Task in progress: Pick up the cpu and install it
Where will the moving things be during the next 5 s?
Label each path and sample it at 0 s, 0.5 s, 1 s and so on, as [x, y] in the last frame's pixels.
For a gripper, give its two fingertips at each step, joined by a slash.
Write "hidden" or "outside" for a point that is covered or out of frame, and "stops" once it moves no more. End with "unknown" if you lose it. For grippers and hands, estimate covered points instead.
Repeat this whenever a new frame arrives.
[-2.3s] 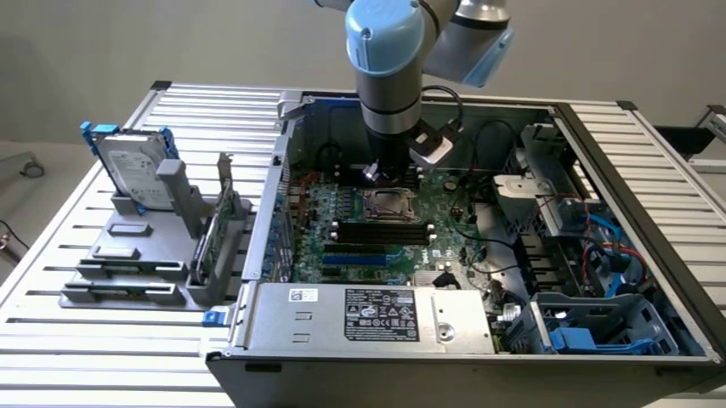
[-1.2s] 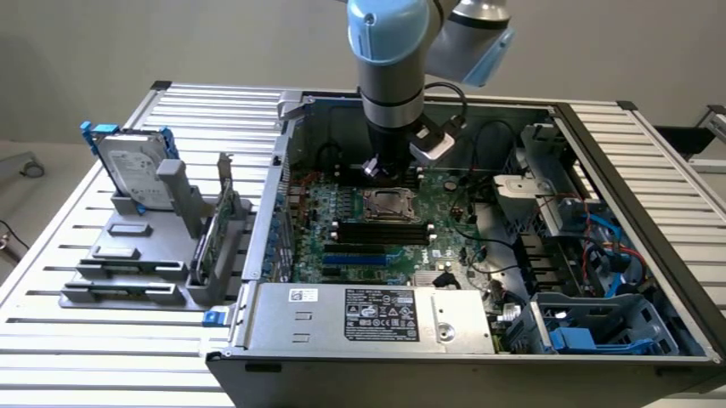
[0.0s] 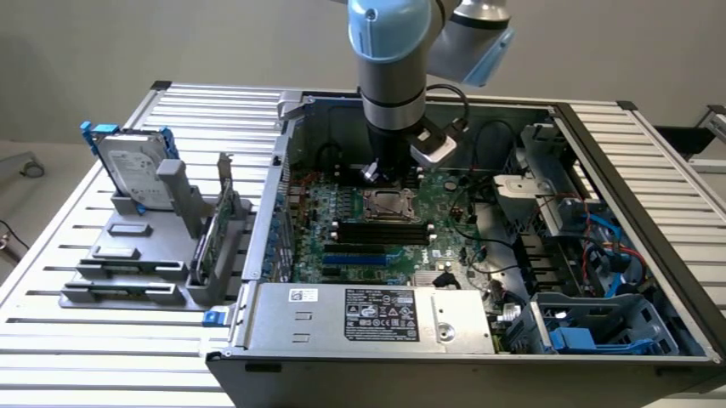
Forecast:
gripper: [399, 186]/[400, 185] [400, 184]/[400, 184] [399, 183]/[399, 183] [394, 185]/[394, 185] [389, 187]/[389, 187] [386, 189]/[387, 189] [386, 192]/[386, 191] [384, 196]/[384, 195] [379, 198]/[380, 198] [377, 200]/[377, 200] [374, 202]/[375, 202]

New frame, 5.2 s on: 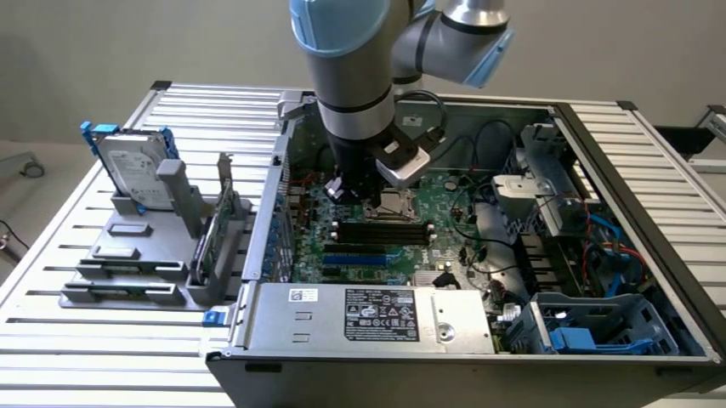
gripper: [374, 203]/[374, 202] [372, 203]/[372, 203] [372, 202]/[372, 202] [371, 205]/[371, 205] [369, 208]/[370, 208] [367, 210]/[367, 210] [367, 211]/[367, 210] stops

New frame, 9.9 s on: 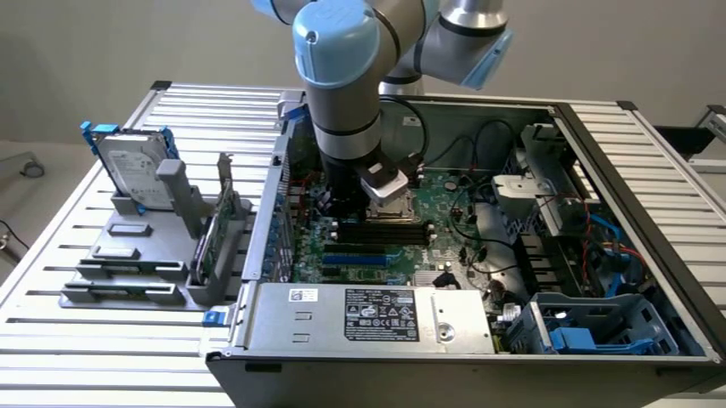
gripper: [360, 218]/[360, 218] [360, 216]/[360, 216] [359, 211]/[360, 211] [357, 207]/[357, 207] [355, 204]/[356, 204] [354, 203]/[354, 203] [352, 201]/[353, 201] [351, 200]/[351, 200] stops

